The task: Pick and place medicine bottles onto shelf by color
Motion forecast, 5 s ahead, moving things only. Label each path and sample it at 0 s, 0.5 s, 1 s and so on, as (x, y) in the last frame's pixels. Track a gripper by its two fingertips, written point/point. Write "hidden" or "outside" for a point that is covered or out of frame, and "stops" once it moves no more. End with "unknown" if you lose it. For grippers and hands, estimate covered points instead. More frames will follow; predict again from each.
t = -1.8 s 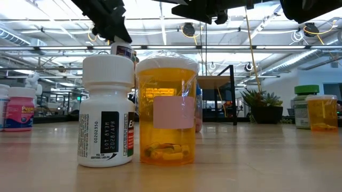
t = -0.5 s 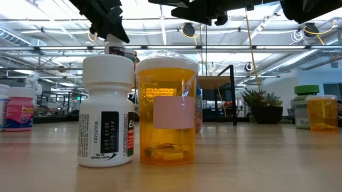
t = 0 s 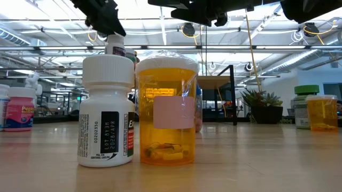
robot's left gripper: (117, 37)/(126, 36) (99, 28)/(108, 26) (94, 52)/(100, 54) (104, 56)/(108, 57) (105, 59)/(109, 61) (104, 46)/(106, 43) (125, 43)/(124, 39) (124, 63)/(121, 61) (126, 57)/(122, 55) (147, 64)/(147, 65) (155, 59)/(152, 59)
robot's right gripper: (149, 2)/(171, 16) (149, 5)/(171, 18) (147, 2)/(168, 18) (147, 2)/(168, 18) (147, 3)/(168, 18) (159, 10)/(176, 20) (197, 45)/(194, 52) (194, 46)/(204, 63) (193, 82)/(207, 93) (183, 111)/(197, 111) (196, 125)/(203, 118)

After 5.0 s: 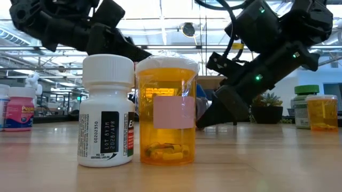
blue-capped antacid bottle: (193, 106) (190, 106) hidden hidden hidden (171, 39) (169, 30) (168, 47) hidden hidden hidden
robot's left gripper: (156, 58)/(153, 58) (163, 72)/(160, 71) (178, 94)/(176, 95) (178, 93)/(177, 91) (177, 83)/(176, 81) (170, 40)/(171, 37) (166, 13)/(169, 11) (167, 41)/(169, 41) (163, 56)/(165, 57) (161, 61)/(163, 61) (159, 62)/(162, 63)
robot's right gripper: (196, 126)/(202, 118) (190, 124)/(192, 119) (186, 125)/(185, 121) (186, 125)/(185, 121) (187, 108)/(186, 105) (218, 53)/(216, 63) (221, 47)/(218, 58) stops

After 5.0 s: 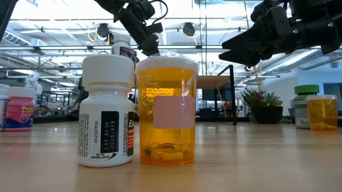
robot's left gripper: (159, 62)/(162, 62) (159, 58)/(162, 60) (164, 52)/(167, 55) (170, 49)/(171, 52) (155, 33)/(157, 33) (141, 65)/(143, 64) (131, 81)/(134, 81) (132, 80)/(136, 79) (133, 79)/(137, 79) (136, 77)/(140, 76) (137, 75)/(141, 74)
robot's right gripper: (221, 47)/(218, 58) (221, 47)/(218, 58) (220, 45)/(218, 56) (219, 41)/(217, 52) (194, 25)/(197, 30) (167, 46)/(172, 48) (164, 66)/(169, 70) (162, 73)/(166, 75) (161, 69)/(164, 72) (159, 67)/(162, 69) (158, 65)/(161, 67)

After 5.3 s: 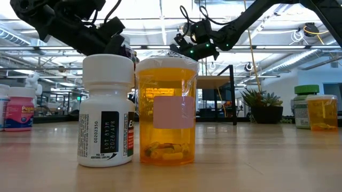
robot's left gripper: (138, 73)/(142, 72) (139, 71)/(143, 71) (140, 70)/(144, 69) (138, 74)/(141, 73) (137, 75)/(140, 74) (137, 75)/(140, 74) (137, 75)/(141, 74) (132, 50)/(131, 48) (121, 49)/(112, 43) (112, 44)/(100, 35) (65, 87)/(58, 83)
robot's right gripper: (158, 62)/(162, 64) (161, 55)/(164, 58) (157, 61)/(159, 64) (155, 70)/(157, 72) (157, 70)/(159, 72) (157, 69)/(159, 71) (158, 60)/(160, 65) (158, 33)/(158, 38) (166, 16)/(161, 26) (193, 21)/(176, 36) (176, 21)/(170, 37)

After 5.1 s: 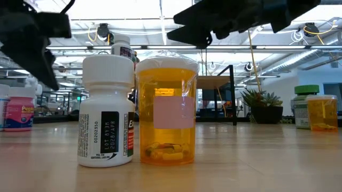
pink Pepto bottle: (20, 109) (19, 109) (34, 104) (79, 92) (109, 90) (126, 81) (135, 61) (143, 45) (144, 45) (142, 65) (138, 98)
robot's left gripper: (58, 91)/(53, 87) (32, 98)/(30, 100) (32, 100)/(29, 99) (95, 78)/(92, 72) (117, 76)/(113, 70) (124, 66)/(120, 60) (133, 55)/(130, 45) (144, 53)/(146, 38) (153, 55)/(155, 47) (142, 74)/(142, 72) (143, 104)/(143, 105)
robot's right gripper: (173, 20)/(167, 36) (163, 35)/(159, 49) (163, 35)/(159, 49) (146, 32)/(145, 48) (114, 63)/(122, 75) (120, 78)/(127, 87) (123, 77)/(127, 80) (137, 53)/(139, 59) (137, 54)/(139, 60) (156, 75)/(158, 81) (138, 55)/(140, 64)

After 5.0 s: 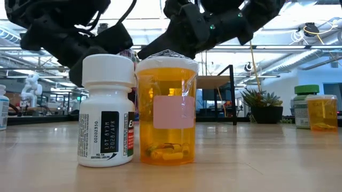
pink Pepto bottle: (138, 100) (138, 100) (139, 98) (141, 97) (154, 35) hidden hidden hidden hidden hidden hidden
robot's left gripper: (144, 104)/(144, 106) (146, 103)/(145, 103) (146, 103)/(146, 103) (135, 103)/(135, 100) (128, 102)/(130, 100) (127, 103)/(130, 102) (127, 103)/(129, 103) (127, 103)/(129, 103) (116, 108)/(120, 109) (110, 108)/(114, 109) (113, 107)/(120, 104)
robot's right gripper: (138, 57)/(139, 66) (130, 77)/(132, 82) (133, 83)/(134, 85) (143, 73)/(144, 78) (151, 23)/(153, 29) (147, 54)/(151, 56) (148, 63)/(152, 65) (147, 63)/(153, 66) (153, 57)/(159, 60) (168, 46)/(174, 49) (170, 20)/(169, 30)

